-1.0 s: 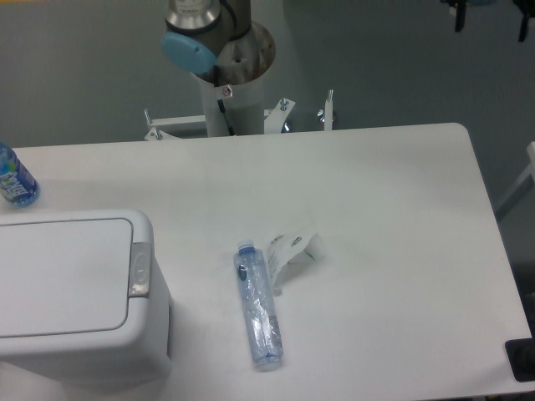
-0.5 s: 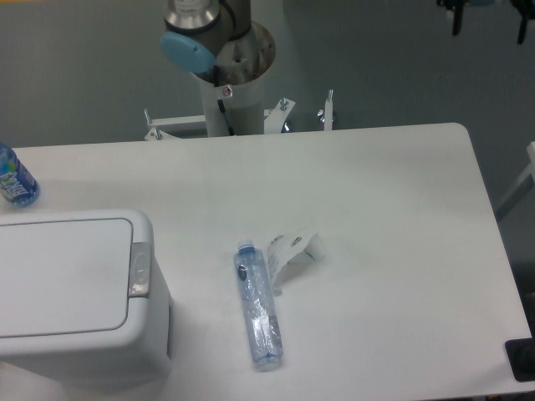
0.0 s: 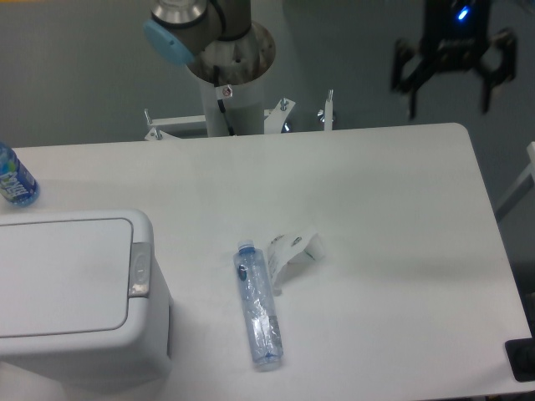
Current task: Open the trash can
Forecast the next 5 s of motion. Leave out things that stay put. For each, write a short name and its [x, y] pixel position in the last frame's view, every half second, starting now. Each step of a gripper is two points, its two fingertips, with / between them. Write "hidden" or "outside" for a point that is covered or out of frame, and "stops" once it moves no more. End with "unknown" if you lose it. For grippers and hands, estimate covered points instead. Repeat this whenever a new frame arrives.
white trash can lid: [62, 277] [62, 277] [62, 277] [62, 277] [62, 277] [62, 277] [62, 277] [62, 277] [62, 277] [7, 238] hidden
gripper: [487, 109]/[419, 116] [358, 194]/[294, 199] [262, 247]/[195, 244] [213, 281]/[145, 273] [207, 287]/[140, 279] [208, 289]/[140, 281] [209, 292]/[141, 283] [209, 293]/[142, 285] [210, 294]/[143, 286] stops

